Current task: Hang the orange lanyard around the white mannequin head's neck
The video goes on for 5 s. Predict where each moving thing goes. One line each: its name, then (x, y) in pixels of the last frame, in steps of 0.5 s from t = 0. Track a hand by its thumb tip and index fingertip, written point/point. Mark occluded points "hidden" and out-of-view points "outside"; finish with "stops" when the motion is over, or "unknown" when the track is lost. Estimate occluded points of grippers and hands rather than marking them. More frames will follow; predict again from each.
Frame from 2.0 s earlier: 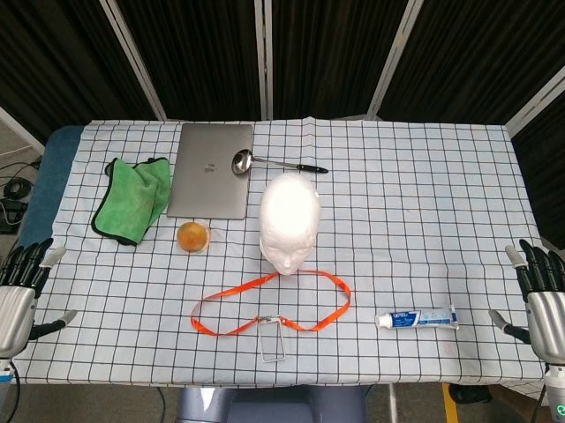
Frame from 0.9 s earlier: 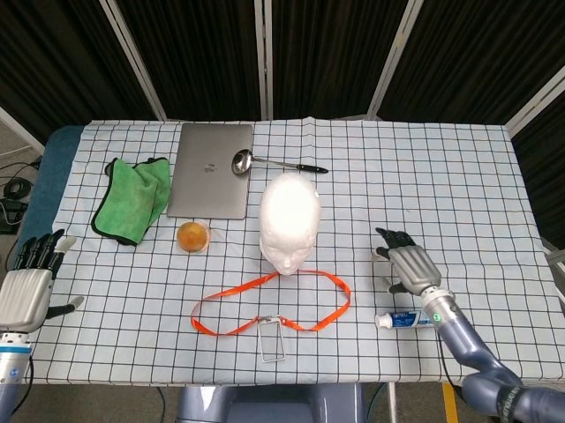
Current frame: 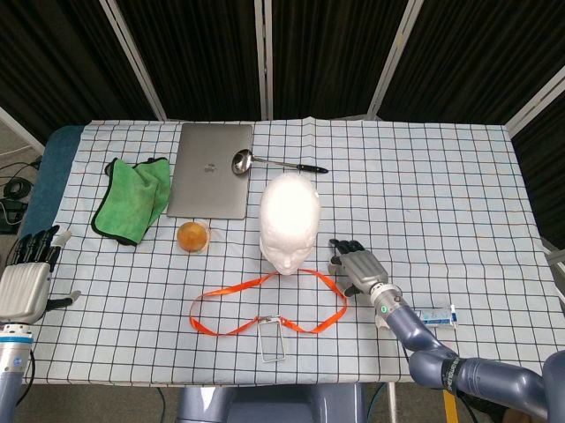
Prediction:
orange lanyard with badge holder: (269, 312) (268, 312) (268, 312) (269, 312) (271, 309) (280, 307) (282, 307) stops
left robot hand: (79, 292)/(70, 233) (80, 293)/(72, 234) (78, 293)/(69, 234) (78, 293)/(70, 234) (90, 291)/(83, 233) (143, 282)/(149, 230) (212, 281)/(223, 251) (227, 297)/(237, 279) (229, 295)/(237, 284) (232, 292)/(237, 287) (230, 291)/(233, 289)
right robot hand: (336, 284)/(331, 272) (328, 282)/(323, 272) (328, 281)/(323, 271) (321, 285)/(320, 278) (326, 279)/(325, 275) (353, 276)/(349, 271) (355, 277)/(352, 273) stops

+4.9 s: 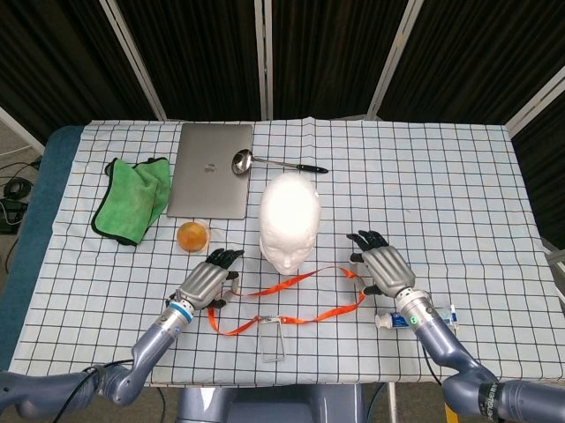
orange lanyard with badge holder: (284, 308) (284, 310) (276, 300) (277, 254) (280, 234) (281, 220) (282, 235) stops
left robot hand: (231, 292)/(235, 290) (223, 288)/(225, 286) (200, 276)/(202, 274) (208, 241)/(211, 238) (215, 212)/(218, 210) (210, 184)/(213, 167) (202, 202)/(204, 133) (173, 227)/(178, 162) (165, 275)/(189, 244) (188, 309)/(217, 287) (219, 305)/(246, 286)
right robot hand: (357, 278)/(354, 275) (360, 286)/(358, 282) (354, 278)/(352, 274) (348, 235)/(347, 231) (348, 204)/(348, 199) (350, 180)/(350, 164) (370, 185)/(367, 123) (421, 200)/(412, 153) (465, 256)/(456, 212) (473, 302)/(477, 242) (473, 310)/(481, 246)

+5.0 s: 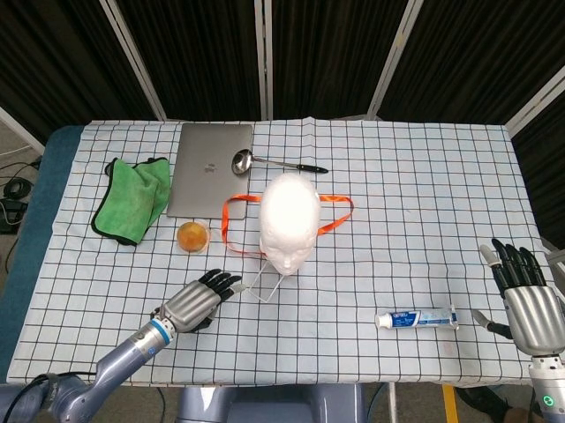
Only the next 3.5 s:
orange lanyard with badge holder: (282, 235) (282, 235) (282, 242) (283, 250) (285, 261) stops
left robot hand: (219, 305)/(246, 286) (237, 306)/(259, 292) (241, 321)/(263, 309) (241, 333)/(264, 324) (248, 351)/(272, 344) (255, 354)/(283, 343) (235, 318)/(263, 294) (161, 286)/(171, 238)
right robot hand: (473, 310)/(481, 246) (470, 312)/(477, 247) (466, 314)/(474, 249) (466, 314)/(474, 249) (467, 313)/(475, 248) (467, 313)/(476, 248) (465, 314)/(472, 249) (462, 315)/(468, 251)

